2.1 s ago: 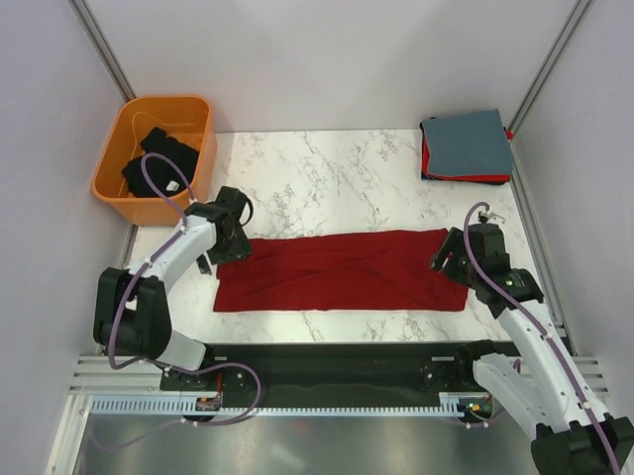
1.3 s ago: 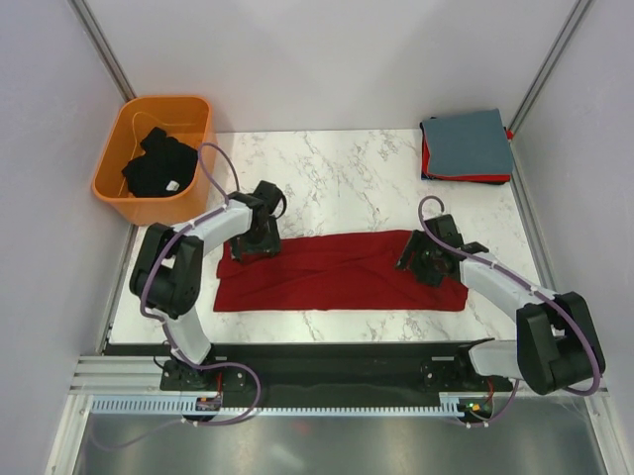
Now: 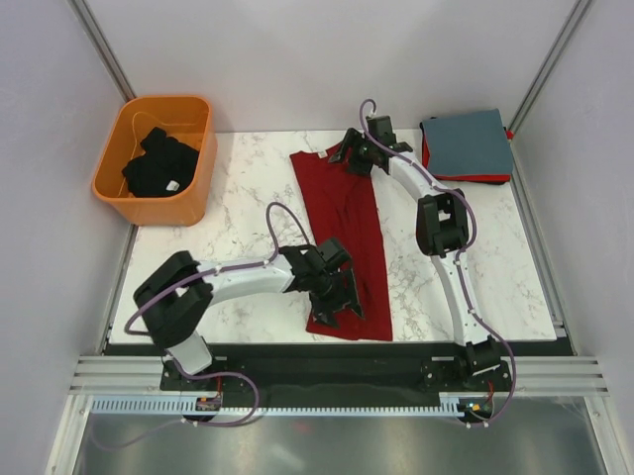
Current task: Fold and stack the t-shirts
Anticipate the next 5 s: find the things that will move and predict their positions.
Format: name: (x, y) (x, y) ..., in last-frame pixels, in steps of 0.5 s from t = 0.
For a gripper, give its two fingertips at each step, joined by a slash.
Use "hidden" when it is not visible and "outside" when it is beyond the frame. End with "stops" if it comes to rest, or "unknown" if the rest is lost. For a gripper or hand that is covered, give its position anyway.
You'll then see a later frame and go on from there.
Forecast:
dark red t-shirt: (348, 245) (349, 242) (349, 242) (347, 240) (337, 230) (337, 230) (337, 230) (337, 230) (341, 235) (338, 219) (338, 208)
robot's left gripper: (339, 325)/(363, 316) (308, 256)/(336, 247) (299, 212)/(316, 207) (311, 204)/(311, 204) (288, 197)/(308, 188) (269, 247)/(292, 239) (286, 316)/(308, 311) (298, 315)/(306, 313) (307, 312)/(307, 312) (311, 276)/(311, 276) (306, 222)/(306, 222)
robot's right gripper: (332, 163)/(349, 172) (351, 141)/(372, 152) (397, 209)/(422, 216) (405, 263)/(431, 270) (402, 275)/(429, 282) (377, 317)/(402, 322) (371, 316)/(381, 318) (372, 319)/(374, 319) (378, 323)/(378, 323) (376, 281)/(376, 281) (379, 225)/(379, 225)

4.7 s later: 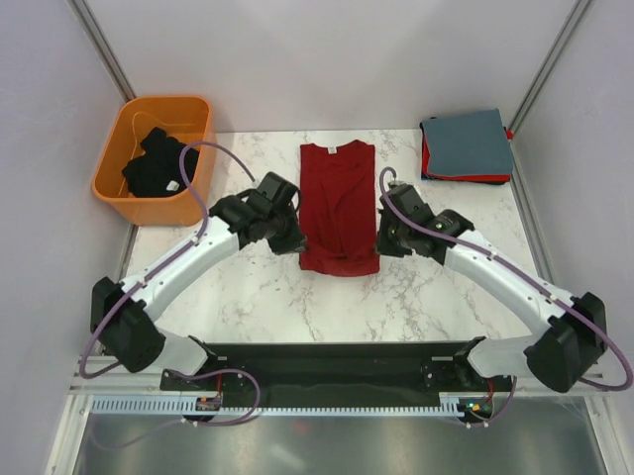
dark red t-shirt: (338, 210) (338, 206) (338, 203) (338, 203) (338, 203) (338, 203) (338, 203) (339, 204) (340, 218) (339, 242) (341, 251)
robot's left gripper: (305, 248)/(305, 248) (306, 213)/(306, 213) (306, 200)/(306, 200) (294, 181)/(308, 173) (286, 240)/(300, 233) (292, 261)/(305, 255) (298, 262)/(304, 259) (302, 258)/(302, 258) (298, 256)/(298, 256) (291, 289)/(291, 289) (296, 256)/(296, 256)
robot's right gripper: (376, 250)/(376, 250) (377, 208)/(377, 208) (373, 203)/(373, 203) (364, 169)/(385, 173) (374, 248)/(391, 254) (368, 255)/(383, 261) (367, 254)/(378, 259) (373, 259)/(373, 259) (382, 256)/(382, 256) (389, 285)/(389, 285) (387, 246)/(387, 246)

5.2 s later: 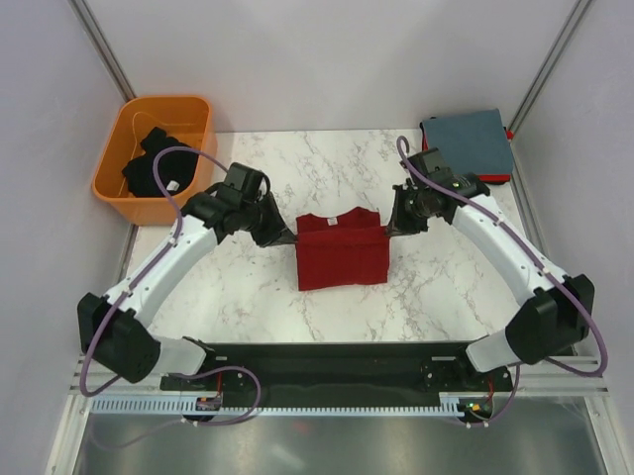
dark red t-shirt: (342, 250) (343, 235) (343, 234) (340, 235) (335, 238) (335, 238) (335, 238) (339, 234) (379, 200) (413, 155) (428, 127)
robot's left gripper: (295, 239)/(295, 239) (297, 203)/(299, 201) (289, 198)/(303, 188) (266, 258)/(282, 251) (251, 278)/(267, 273) (245, 270)/(261, 267) (241, 264)/(257, 262) (237, 263)/(253, 261) (233, 261)/(249, 259) stops
robot's right gripper: (388, 233)/(388, 233) (374, 198)/(378, 199) (373, 210)/(398, 215) (376, 257)/(390, 261) (357, 268)/(382, 271) (370, 228)/(392, 236) (367, 220)/(375, 224) (371, 219)/(371, 219) (398, 171)/(398, 171) (428, 126)/(428, 126) (451, 97)/(451, 97)

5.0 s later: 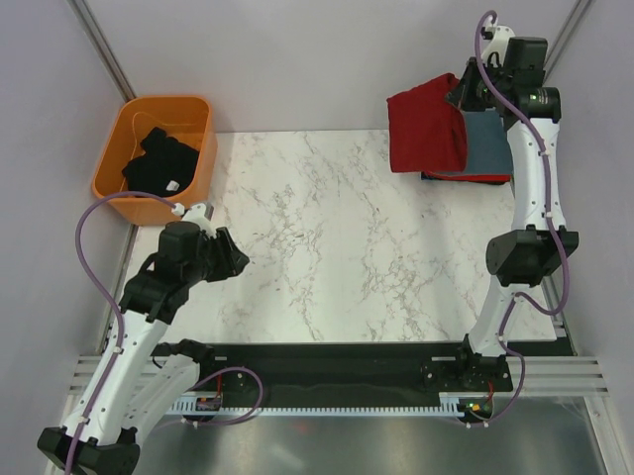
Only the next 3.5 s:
dark red t-shirt: (427, 127) (445, 126) (450, 126) (459, 129) (464, 135) (468, 140) stops
robot's right gripper: (450, 98)/(450, 98) (462, 96)/(462, 96) (471, 96)/(471, 96) (489, 98)/(489, 98) (500, 109)/(500, 109) (505, 115)/(527, 125) (528, 70)/(552, 89) (366, 191)/(391, 193)

